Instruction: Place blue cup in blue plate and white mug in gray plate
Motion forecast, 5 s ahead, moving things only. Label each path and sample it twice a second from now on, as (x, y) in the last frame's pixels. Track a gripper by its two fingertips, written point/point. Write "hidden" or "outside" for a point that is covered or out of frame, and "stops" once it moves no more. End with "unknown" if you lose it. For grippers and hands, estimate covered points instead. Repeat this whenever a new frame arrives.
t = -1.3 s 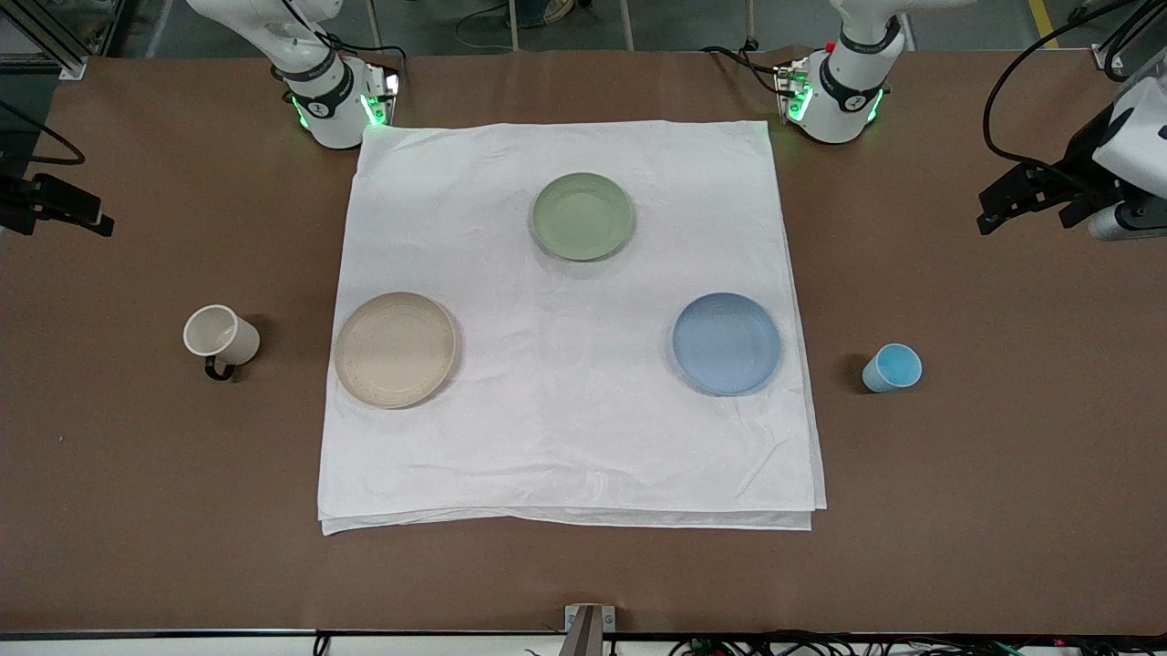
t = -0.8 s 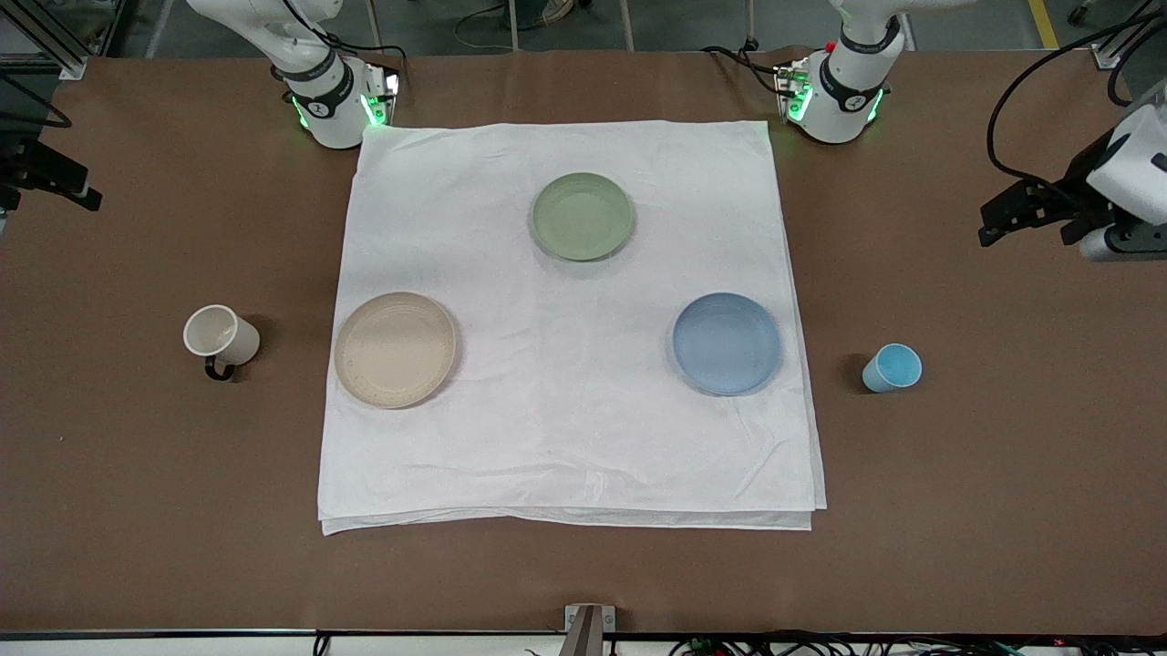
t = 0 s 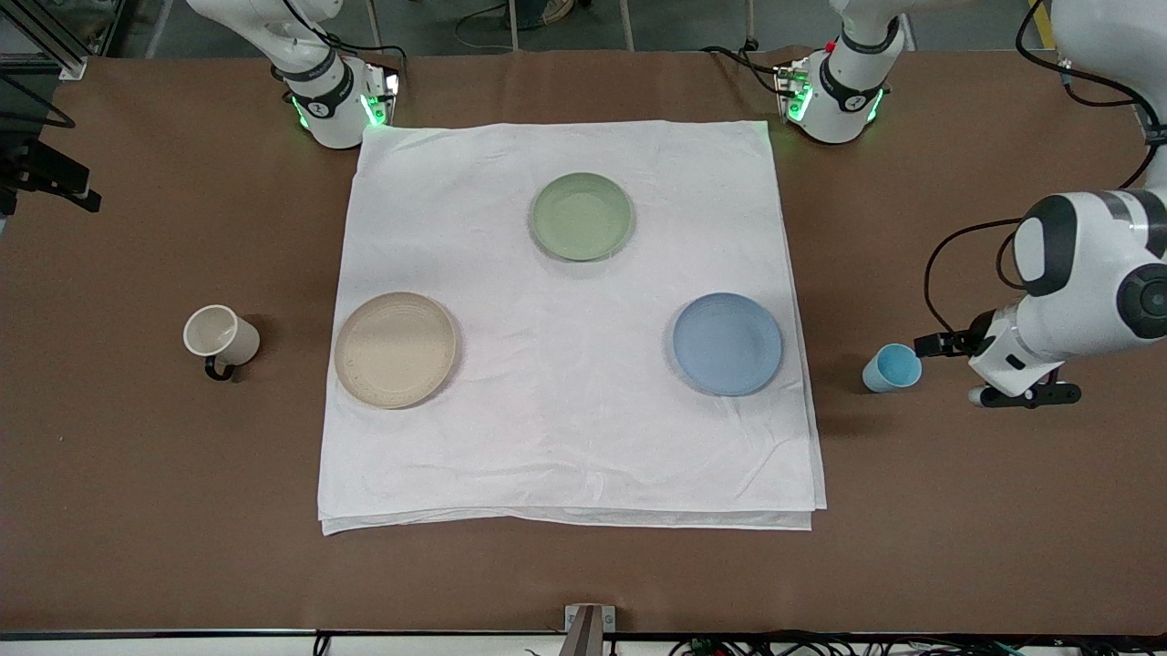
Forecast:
blue cup: (892, 368) (892, 368) (892, 368) (890, 378) (809, 356) (745, 335) (732, 335) stops
white mug with black handle: (221, 339) (221, 339) (221, 339) (221, 339) (221, 339) (221, 339) (221, 339) (247, 337) (274, 335) (302, 333) (329, 333)
robot's left gripper: (921, 352)/(976, 349) (891, 360)/(934, 359) (894, 361)/(918, 360) (911, 376)/(912, 376) (824, 353)/(825, 352) (761, 334)/(763, 334) (733, 337)/(762, 332) (834, 358)/(893, 344) (977, 296)/(1049, 288) (998, 257)/(1075, 248) (997, 259)/(1073, 252)
robot's right gripper: (18, 208)/(96, 206) (17, 207)/(95, 205) (17, 207)/(95, 205) (41, 262)/(111, 263) (97, 347)/(154, 352) (165, 363)/(213, 367) (196, 363)/(236, 365) (214, 364)/(226, 365) (220, 368)/(226, 368) (305, 365)/(310, 366) (361, 355)/(365, 355)

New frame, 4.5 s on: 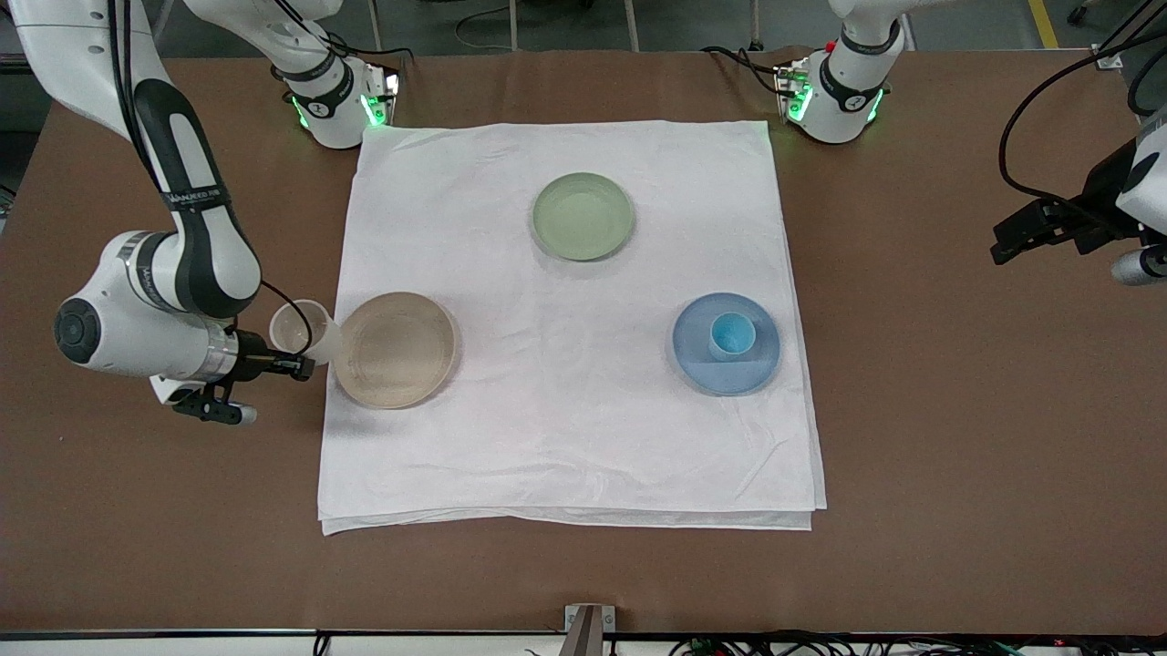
white mug with black handle: (303, 333) (329, 333) (356, 332) (379, 332) stops
robot's left gripper: (998, 257)/(1074, 248) (997, 258)/(1073, 252) (996, 256)/(1073, 254) (996, 256)/(1074, 254) (997, 255)/(1075, 253) (999, 255)/(1077, 253) (991, 242)/(1069, 242) (986, 230)/(1064, 229) (987, 229)/(1066, 228) (1012, 228)/(1087, 225) (1006, 223)/(1082, 222)
robot's right gripper: (307, 365)/(312, 366) (362, 354)/(366, 355) (375, 359)/(379, 359) (378, 360)/(382, 361) (377, 361)/(399, 366) (308, 363)/(356, 366) (160, 346)/(219, 346) (77, 312)/(143, 315) (64, 305)/(132, 308) (41, 272)/(111, 275) (51, 247)/(122, 247)

